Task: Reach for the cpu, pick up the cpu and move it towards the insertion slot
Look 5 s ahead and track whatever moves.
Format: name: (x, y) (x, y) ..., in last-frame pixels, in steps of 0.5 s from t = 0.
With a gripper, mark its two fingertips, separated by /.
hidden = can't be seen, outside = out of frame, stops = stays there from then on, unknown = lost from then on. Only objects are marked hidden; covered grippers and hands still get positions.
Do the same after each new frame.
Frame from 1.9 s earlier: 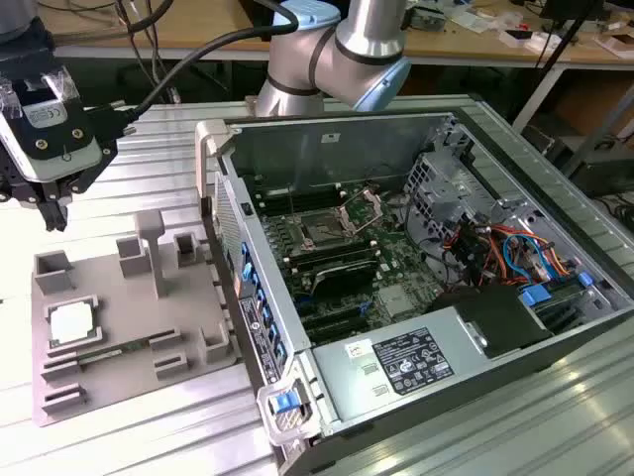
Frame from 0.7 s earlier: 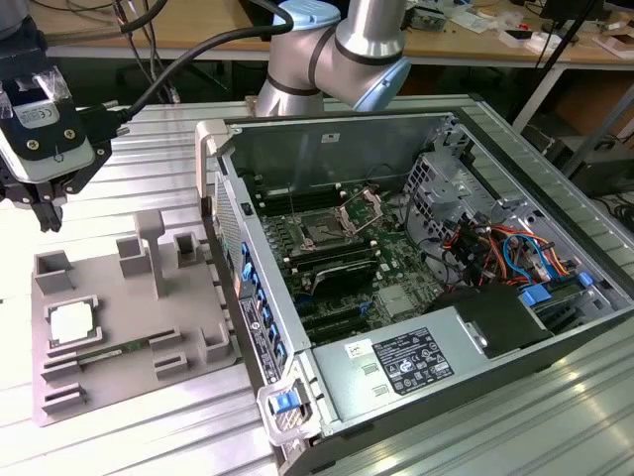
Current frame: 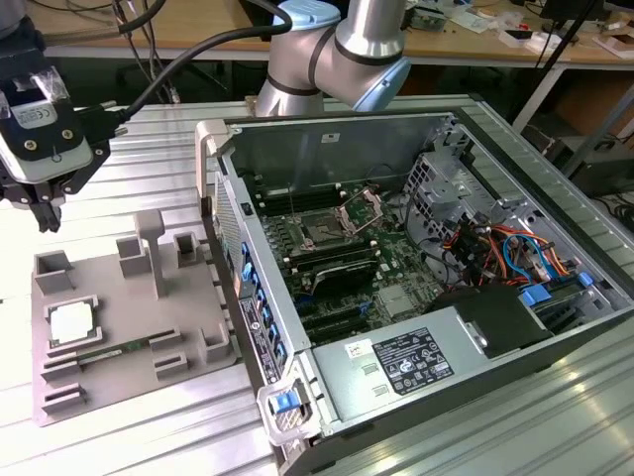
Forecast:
gripper: (52, 221)/(52, 222) (50, 222)/(49, 222) (48, 222)/(47, 222) (46, 223)/(45, 223) (43, 223)/(43, 223) (41, 224)/(41, 224) (40, 224)/(39, 224) (38, 224)/(37, 224) stops

